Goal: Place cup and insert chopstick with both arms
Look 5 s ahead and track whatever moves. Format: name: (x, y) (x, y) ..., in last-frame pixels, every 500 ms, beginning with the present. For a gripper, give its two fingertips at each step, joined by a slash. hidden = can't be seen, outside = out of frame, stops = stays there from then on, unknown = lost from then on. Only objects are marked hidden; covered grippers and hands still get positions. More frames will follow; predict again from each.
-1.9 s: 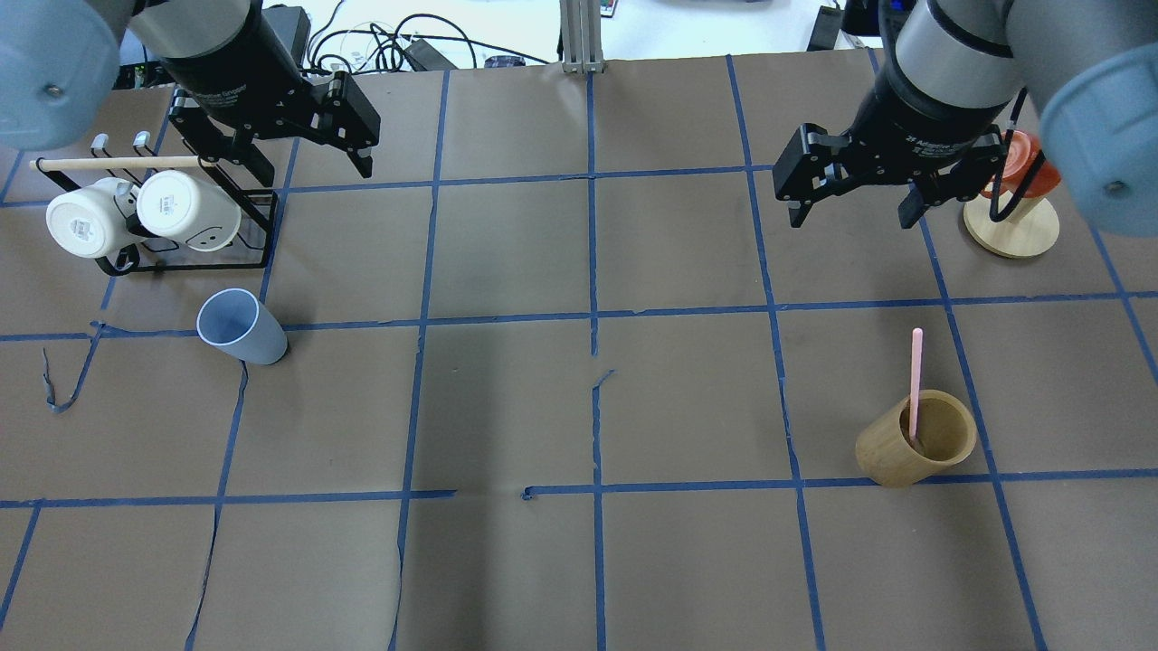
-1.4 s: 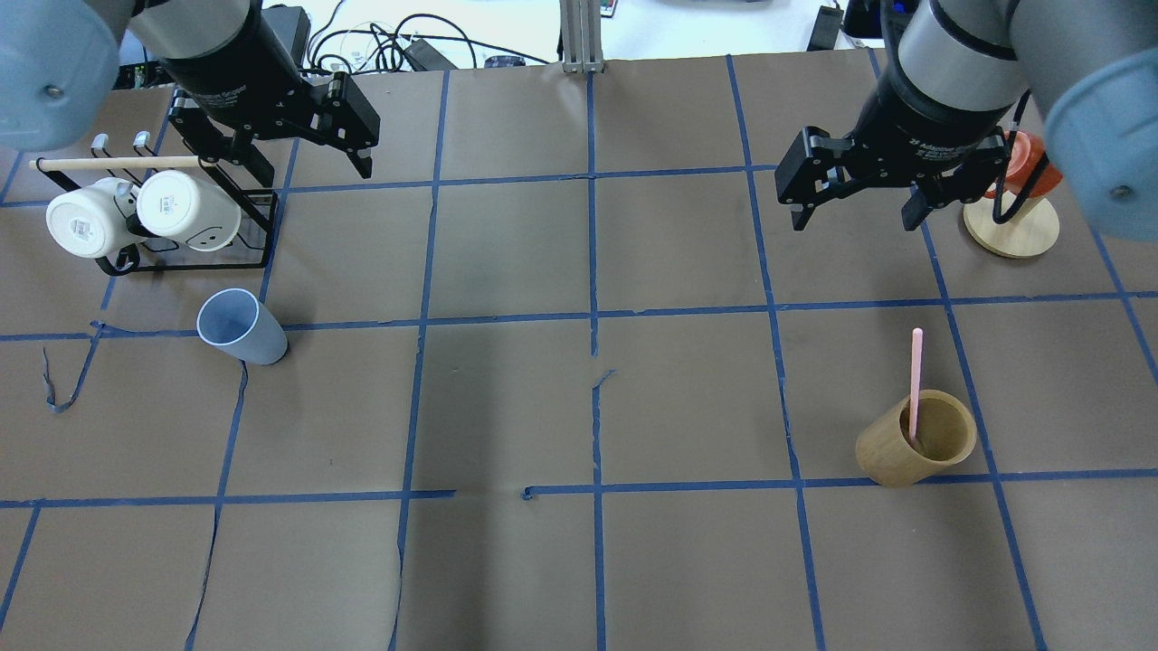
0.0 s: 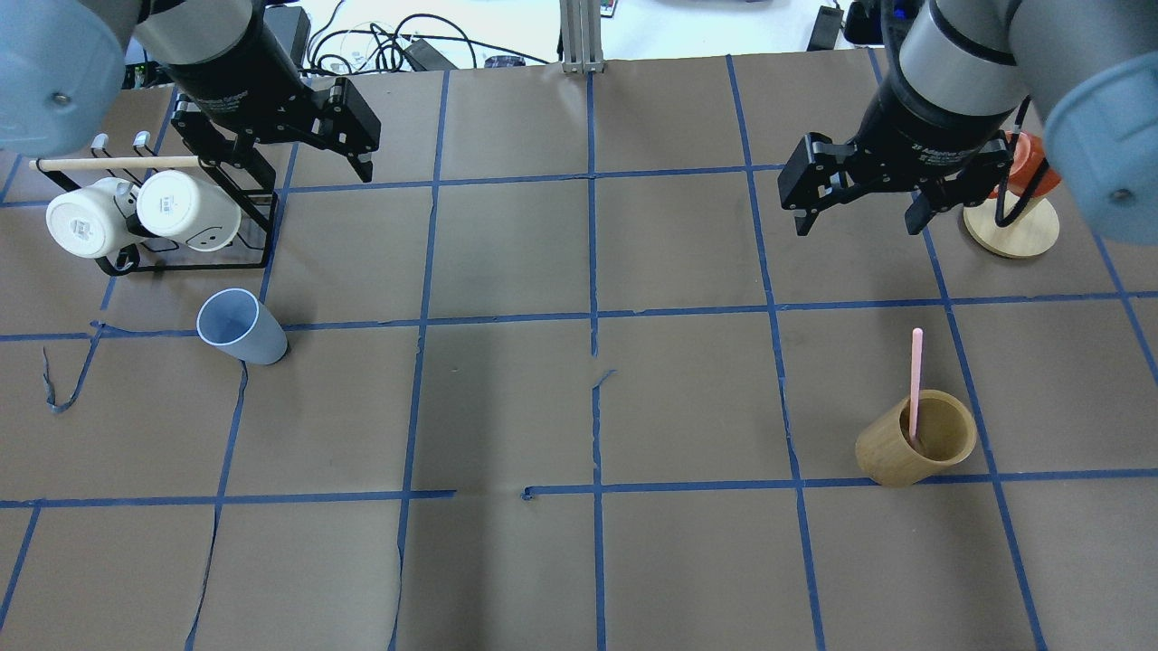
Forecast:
light blue cup: (242, 327) (242, 327) (242, 327) (242, 327) (244, 328) (256, 310) (285, 254) (405, 242) (527, 231) (591, 227) (596, 224)
robot's left gripper: (275, 183)/(364, 175) (230, 202)/(314, 192) (246, 240)/(318, 236) (229, 277)/(297, 276) (241, 319)/(303, 318) (274, 305)/(282, 305) (306, 243)/(309, 242) (455, 211)/(458, 209) (574, 197)/(577, 195) (605, 207)/(609, 204) (583, 212)/(607, 195)
robot's right gripper: (804, 225)/(905, 225) (804, 225)/(905, 225) (829, 233)/(931, 228) (854, 271)/(949, 252) (855, 282)/(943, 255) (864, 285)/(945, 252) (883, 280)/(960, 245) (903, 309)/(975, 272) (892, 359)/(958, 324) (904, 365)/(935, 348) (908, 359)/(924, 351)

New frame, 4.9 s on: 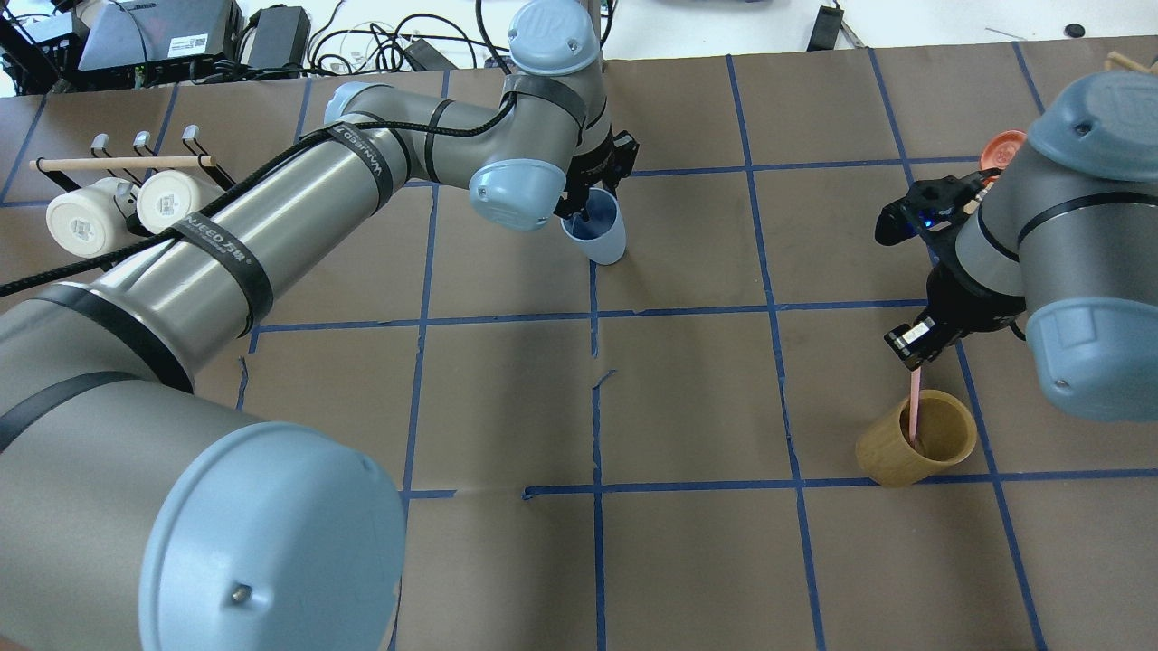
pink chopstick: (914, 405) (916, 403) (925, 398) (940, 367) (939, 275) (887, 187) (734, 138) (618, 132) (601, 149) (600, 161) (587, 171)
robot's left gripper: (587, 211)/(605, 198) (569, 196)/(621, 159) (520, 129)/(584, 102) (440, 95)/(516, 80) (357, 164)/(443, 156) (299, 205)/(386, 201) (273, 170)/(361, 161) (264, 173)/(352, 165) stops
robot's right gripper: (909, 360)/(925, 351) (908, 355)/(919, 350) (919, 339)/(926, 336) (943, 313)/(951, 310) (982, 226)/(990, 222) (916, 100)/(924, 96) (724, 63)/(732, 60) (596, 69)/(603, 65) (592, 94)/(599, 90) (593, 103)/(600, 99) (575, 95)/(614, 77)

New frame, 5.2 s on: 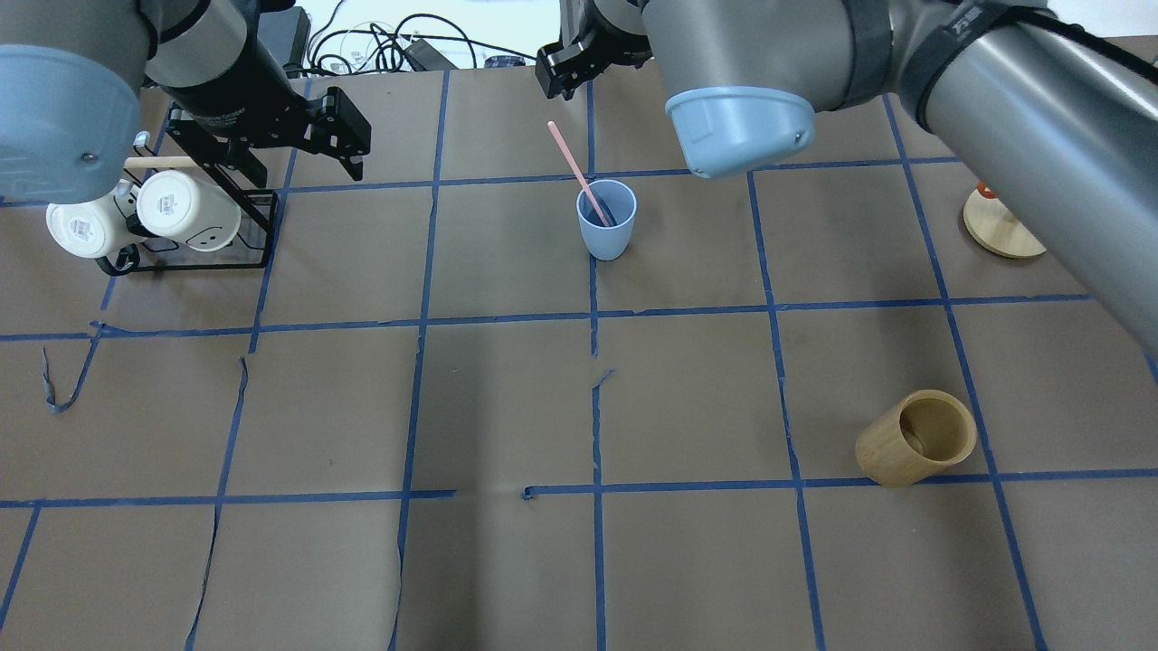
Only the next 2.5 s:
robot's right gripper: (573, 87)/(632, 62) (673, 116)/(762, 98) (785, 179)/(881, 171) (808, 219)/(907, 213) stops

